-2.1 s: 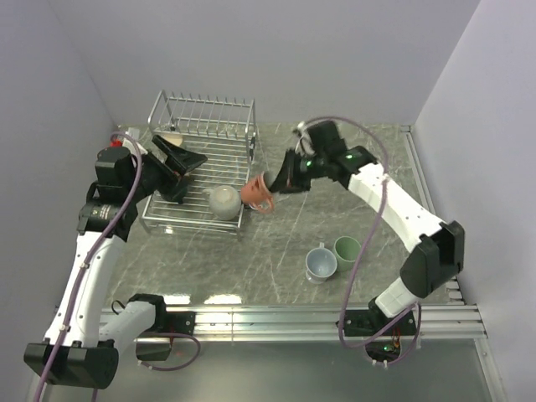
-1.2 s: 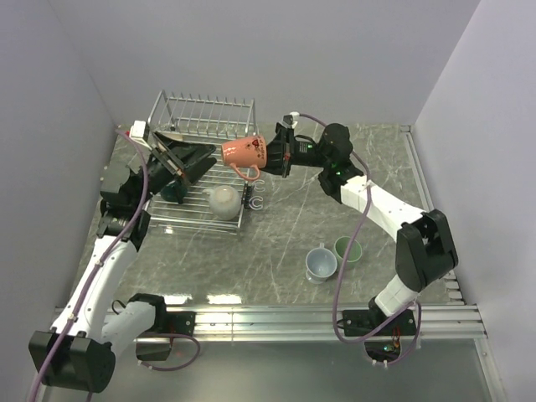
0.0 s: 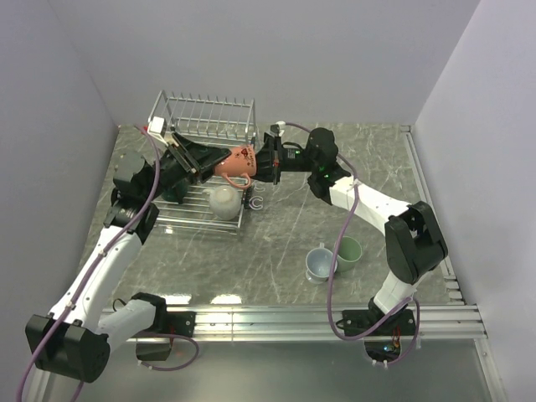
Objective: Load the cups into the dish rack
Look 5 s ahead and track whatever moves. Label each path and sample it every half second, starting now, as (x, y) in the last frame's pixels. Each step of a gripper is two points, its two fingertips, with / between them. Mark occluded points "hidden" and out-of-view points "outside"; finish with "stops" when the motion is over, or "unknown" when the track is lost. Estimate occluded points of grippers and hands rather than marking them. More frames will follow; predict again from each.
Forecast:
salmon pink mug: (235, 163) (234, 166) (233, 167) (227, 172) (196, 165) (185, 185) (189, 199) (194, 205) (198, 208) stops
robot's left gripper: (228, 159)/(229, 151) (225, 163)/(228, 152) (225, 164)/(227, 155) (217, 168)/(222, 159) (177, 162)/(191, 151) (174, 183)/(190, 174) (176, 193)/(193, 186) (181, 200)/(197, 192) (185, 205)/(202, 196) (176, 193)/(201, 178) (147, 199)/(170, 184)
robot's right gripper: (237, 171)/(237, 172) (236, 172)/(236, 173) (236, 173)/(236, 174) (246, 174)/(252, 191) (282, 198)/(292, 211) (284, 207)/(295, 219) (291, 213)/(303, 224) (291, 213)/(304, 224) (295, 217)/(309, 226) (297, 219)/(311, 228) (298, 222)/(312, 231)

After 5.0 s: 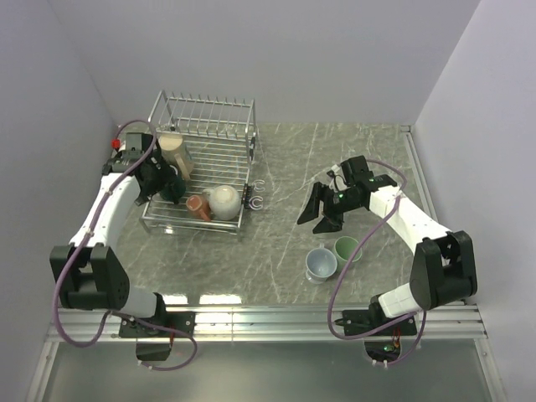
light green tumbler: (347, 253) (347, 253) (347, 253) (347, 253) (347, 253) (347, 253) (345, 253) (342, 251) (321, 229) (277, 192) (246, 169)
robot's left gripper: (148, 199)/(170, 184) (156, 190)/(175, 176) (161, 194)/(180, 180) (151, 177)/(173, 160) (146, 184)/(168, 167) (147, 189)/(169, 171) (147, 190)/(169, 172) (148, 191)/(170, 173) (162, 186)/(184, 167) (203, 179)/(210, 164) (219, 181)/(215, 170)
robot's right gripper: (298, 222)/(313, 231) (299, 224)/(314, 233) (300, 222)/(315, 231) (303, 222)/(319, 230) (319, 225)/(337, 231) (322, 238)/(342, 244) (328, 244)/(328, 244) (331, 242)/(331, 242) (325, 194)/(325, 194) (276, 161)/(276, 161) (258, 159)/(258, 159)

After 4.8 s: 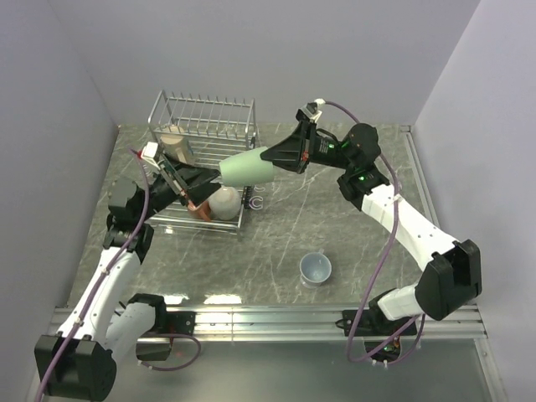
light green tumbler: (247, 168) (243, 171) (237, 173) (236, 174) (212, 154) (175, 187) (165, 196) (163, 199) stops
robot's left gripper: (219, 184)/(219, 171) (218, 179)/(212, 169) (229, 180)/(229, 170) (230, 180)/(231, 172) (197, 159)/(210, 148) (159, 192)/(178, 180) (151, 198)/(171, 186) (149, 204)/(168, 193) (152, 205)/(171, 195) (145, 200)/(173, 186) (138, 187)/(165, 169)
robot's right gripper: (260, 156)/(260, 156) (256, 160)/(256, 160) (249, 162)/(249, 162) (249, 162)/(249, 164) (287, 161)/(298, 177) (303, 194)/(320, 210) (304, 201)/(321, 216) (306, 205)/(325, 219) (308, 209)/(327, 223) (309, 213)/(329, 226) (313, 234)/(332, 244)

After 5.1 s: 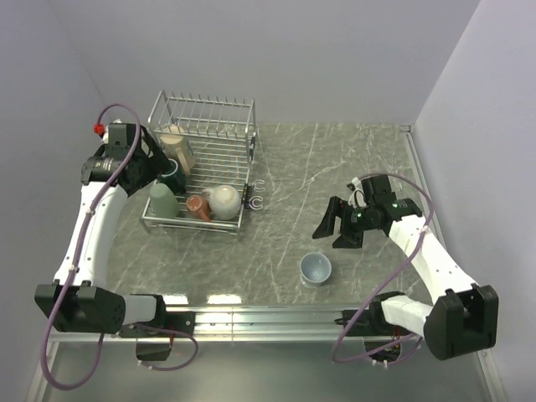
pale blue footed cup: (315, 269) (314, 269) (310, 268) (298, 242) (273, 179) (272, 138) (268, 129) (255, 137) (244, 142) (241, 148) (223, 154)
robot's left gripper: (138, 187)/(166, 169) (143, 191)/(169, 171) (144, 191)/(170, 170) (145, 181)/(170, 161) (188, 140)/(201, 121) (221, 134)/(222, 105) (248, 146)/(248, 112) (251, 150)/(251, 115) (251, 145)/(251, 118) (245, 152)/(249, 127) (212, 149)/(219, 125)
robot's right gripper: (314, 236)/(332, 245) (316, 253)/(329, 259) (321, 268)/(325, 269) (320, 267)/(320, 267) (288, 190)/(288, 190) (285, 141)/(285, 141) (284, 133)/(284, 133) (269, 142)/(269, 142) (257, 146)/(257, 146) (254, 145)/(263, 145) (273, 156)/(284, 156)

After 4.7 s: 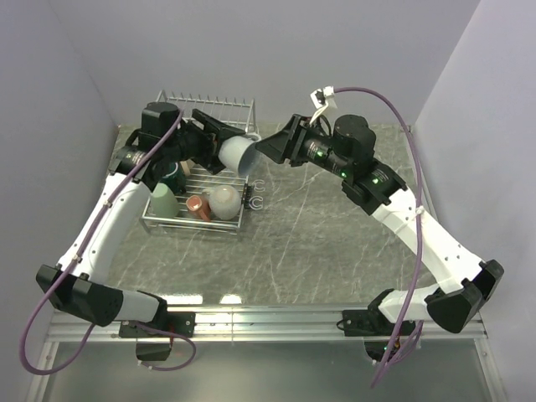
pale blue footed cup: (238, 154) (210, 153) (200, 163) (200, 170) (204, 172) (207, 173) stops
robot's left gripper: (237, 157)/(243, 132) (195, 146)/(207, 126) (186, 162)/(206, 153) (185, 151)/(206, 143) (185, 157)/(206, 150) (189, 163)/(209, 157) (192, 163)/(212, 157) (196, 164)/(223, 159) (185, 157)/(213, 149) (145, 164)/(175, 149) (134, 210)/(161, 192)
robot's right gripper: (256, 144)/(266, 144) (296, 170)/(308, 172) (302, 185)/(314, 186) (300, 191)/(310, 193) (295, 200)/(304, 203) (290, 205)/(299, 208) (290, 207)/(299, 209) (290, 208)/(299, 210) (291, 207)/(300, 209) (316, 174)/(331, 172) (347, 212)/(367, 210)

